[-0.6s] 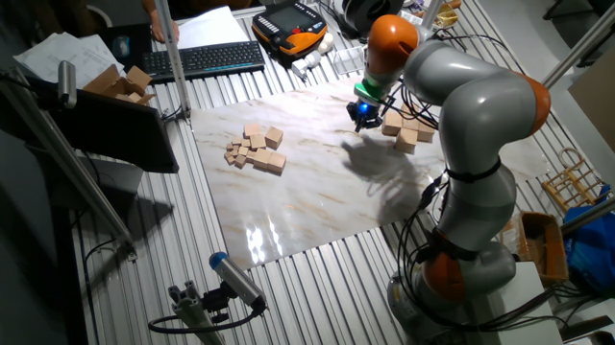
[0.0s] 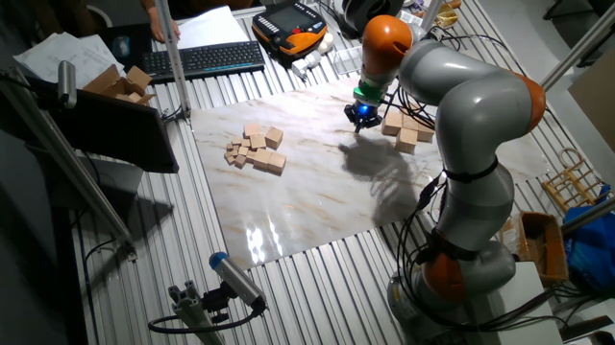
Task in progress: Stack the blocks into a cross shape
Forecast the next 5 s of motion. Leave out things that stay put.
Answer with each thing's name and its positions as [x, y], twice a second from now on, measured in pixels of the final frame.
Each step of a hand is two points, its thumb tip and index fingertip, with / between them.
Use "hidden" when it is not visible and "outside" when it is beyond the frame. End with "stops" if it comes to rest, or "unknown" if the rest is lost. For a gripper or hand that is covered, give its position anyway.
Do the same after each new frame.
human hand: [179, 37]/[171, 42] [194, 34]/[189, 39] [210, 30]/[206, 37] [223, 29]/[220, 36] [236, 41]/[232, 48] [245, 48]/[239, 54] [245, 48]/[239, 54] [238, 46]/[232, 56] [236, 41]/[233, 55] [233, 39]/[231, 51] [189, 41]/[184, 50]

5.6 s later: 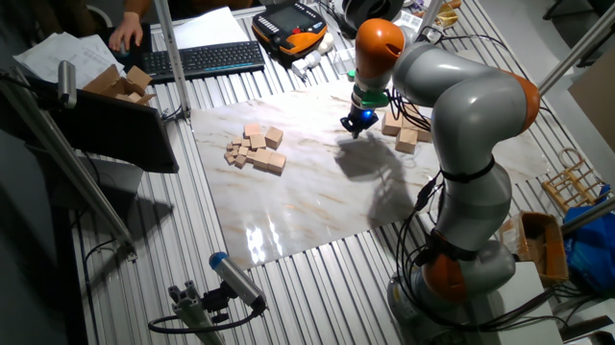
human hand: [137, 44]/[127, 50] [157, 43]/[149, 49] [177, 43]/[170, 49] [197, 42]/[192, 49] [218, 41]/[215, 50] [238, 40]/[237, 50] [248, 40]/[249, 50] [243, 40]/[243, 50] [234, 42]/[230, 54] [236, 41]/[234, 53] [239, 33]/[238, 46]

